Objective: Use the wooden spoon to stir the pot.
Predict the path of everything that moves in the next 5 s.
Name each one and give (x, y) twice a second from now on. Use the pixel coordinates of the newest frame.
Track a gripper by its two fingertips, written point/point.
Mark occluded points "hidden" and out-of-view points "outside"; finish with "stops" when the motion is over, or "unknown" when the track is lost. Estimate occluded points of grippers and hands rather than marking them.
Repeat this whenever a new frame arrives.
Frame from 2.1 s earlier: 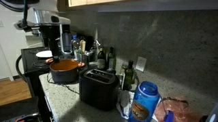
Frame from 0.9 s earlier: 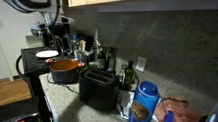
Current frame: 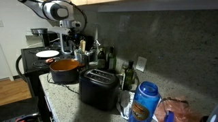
wooden spoon: (79, 54) (79, 54) (79, 54) (79, 54) (79, 54) (79, 53) (79, 52) (78, 48) (77, 42) (72, 37) (63, 45)
gripper: (77, 48)/(69, 46) (78, 44)/(70, 42) (79, 43)/(71, 41) (77, 44)/(73, 43) (76, 45)/(75, 45) (76, 44)/(75, 44) (76, 40)/(75, 40) (74, 35)/(73, 35) (70, 31)/(69, 31) (64, 26)/(62, 25) (58, 31)/(56, 30)

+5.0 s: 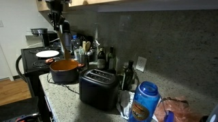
wooden spoon: (63, 45) (60, 56) (64, 58) (68, 60) (69, 61) (68, 61) (68, 61) (70, 60) (66, 60) (66, 62) (72, 61)
gripper: (58, 31)/(56, 30) (57, 43)/(56, 43) (60, 49)/(59, 49) (68, 49)/(66, 49) (65, 49)/(64, 49) (63, 49)/(61, 49) (67, 49)/(66, 49) (70, 47)/(69, 47) (66, 47)/(64, 47) (65, 50)/(63, 50) (71, 50)/(70, 49)

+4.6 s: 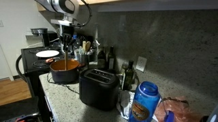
wooden spoon: (66, 62) (74, 61) (71, 61) (69, 61) (70, 57) (72, 51) (73, 45) (73, 42) (73, 40) (73, 40) (75, 43)
gripper: (66, 51)/(65, 50) (72, 49)/(70, 49) (70, 48)/(69, 48) (69, 48)/(67, 48) (68, 45)/(67, 45) (68, 38)/(66, 38) (69, 30)/(68, 30) (70, 28)/(69, 28) (70, 26)/(68, 26) (70, 25)/(69, 25) (72, 29)/(70, 29)

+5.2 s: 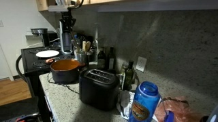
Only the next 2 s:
wooden spoon: (76, 45) (77, 48) (77, 51) (78, 54) (79, 55)
gripper: (72, 31)/(71, 31) (73, 38)/(71, 38) (73, 42)/(72, 42) (75, 44)/(71, 44) (78, 45)/(69, 44)

